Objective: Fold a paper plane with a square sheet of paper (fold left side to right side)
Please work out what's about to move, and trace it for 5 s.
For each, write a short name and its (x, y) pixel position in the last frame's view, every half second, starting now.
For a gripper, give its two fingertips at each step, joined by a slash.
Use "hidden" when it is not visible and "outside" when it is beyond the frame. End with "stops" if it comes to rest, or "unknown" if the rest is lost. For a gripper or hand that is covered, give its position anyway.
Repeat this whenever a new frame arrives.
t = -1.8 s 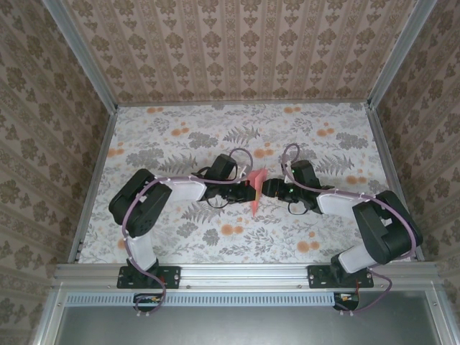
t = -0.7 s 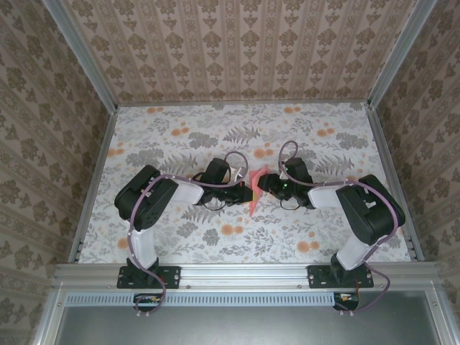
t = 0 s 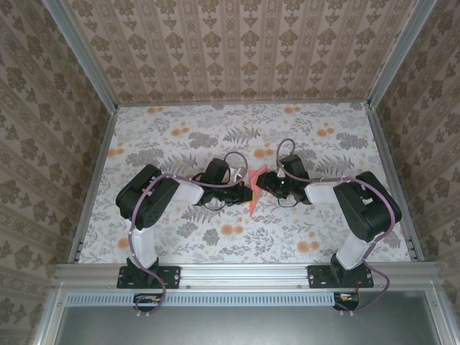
robot's left gripper: (255, 199)/(255, 199) (251, 198)/(254, 197) (247, 189)/(252, 186) (249, 188)/(252, 186) (250, 184)/(250, 184) stops
robot's right gripper: (257, 183)/(264, 187) (257, 184)/(264, 188) (257, 184)/(264, 188) (257, 184)/(264, 188) (257, 183)/(265, 188) (256, 175)/(267, 183) (254, 175)/(265, 182) stops

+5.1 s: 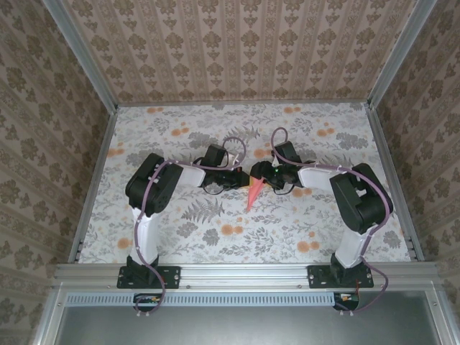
robot's left gripper: (252, 184)/(252, 184) (252, 185)/(252, 184) (252, 185)/(252, 185) (252, 185)/(252, 185) (252, 185)/(252, 185) (252, 185)/(252, 185) (252, 185)/(252, 185) (252, 185)/(252, 185) (242, 185)/(244, 185) (256, 196)/(257, 196) (257, 195)/(258, 195)

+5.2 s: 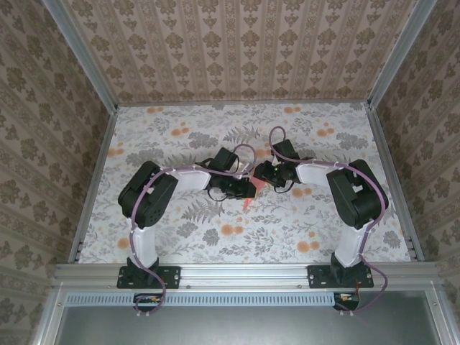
robot's right gripper: (256, 176)/(264, 180) (256, 176)/(264, 180) (256, 176)/(264, 180) (260, 174)/(265, 177) (252, 182)/(256, 183) (254, 186)/(257, 187) (255, 185)/(259, 186) (259, 181)/(263, 182) (264, 176)/(268, 178) (269, 172)/(273, 173) (271, 169)/(275, 171)

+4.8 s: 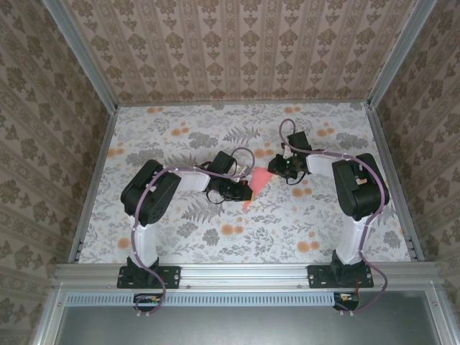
robot's left gripper: (252, 200)/(252, 200) (252, 200)/(252, 200) (252, 200)/(252, 200) (252, 200)/(252, 200) (251, 198)/(252, 197) (250, 203)/(251, 203) (248, 205)/(250, 205) (247, 206)/(248, 206) (242, 213)/(242, 213) (248, 199)/(249, 199) (250, 203)/(251, 203)
robot's right gripper: (270, 170)/(274, 172) (275, 165)/(279, 167) (268, 168)/(271, 170) (260, 182)/(262, 183) stops

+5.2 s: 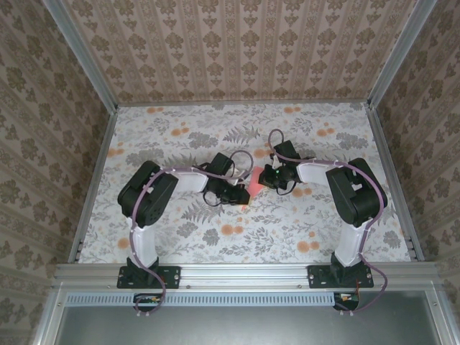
pink folded paper: (257, 183) (259, 182) (258, 183) (254, 182) (252, 185) (251, 190) (250, 193) (250, 193) (250, 195) (250, 188) (251, 175)
robot's left gripper: (248, 205)/(249, 205) (237, 214)/(240, 214) (217, 182)/(226, 181) (209, 181)/(220, 181) (205, 179)/(216, 178) (203, 181)/(214, 180) (196, 179)/(213, 178) (189, 180)/(209, 177) (187, 179)/(207, 177) stops
robot's right gripper: (260, 183)/(261, 183) (261, 178)/(265, 180) (260, 173)/(275, 177) (257, 184)/(265, 186) (247, 179)/(247, 179) (258, 198)/(260, 198) (261, 191)/(270, 193) (251, 201)/(266, 200) (248, 205)/(257, 204) (249, 198)/(249, 198) (253, 178)/(253, 178)

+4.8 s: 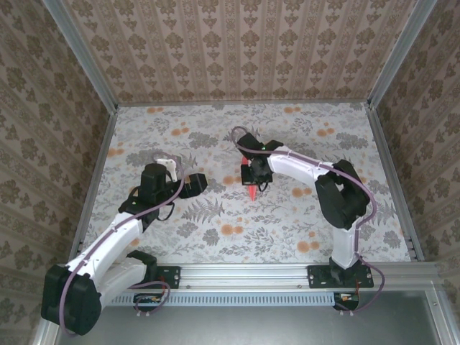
robot's left gripper: (184, 181)/(204, 178) (183, 181)/(203, 178) (183, 184)/(203, 181) (180, 183)/(200, 179) (164, 174)/(184, 167) (133, 178)/(159, 171) (129, 181)/(155, 176) (141, 168)/(166, 168) (146, 165)/(170, 168) (140, 161)/(164, 162) (140, 161)/(164, 162)
robot's right gripper: (251, 183)/(251, 183) (254, 180)/(255, 180) (253, 180)/(256, 180) (252, 180)/(259, 179) (272, 167)/(290, 166) (312, 167)/(339, 170) (315, 163)/(341, 166) (309, 160)/(334, 161) stops

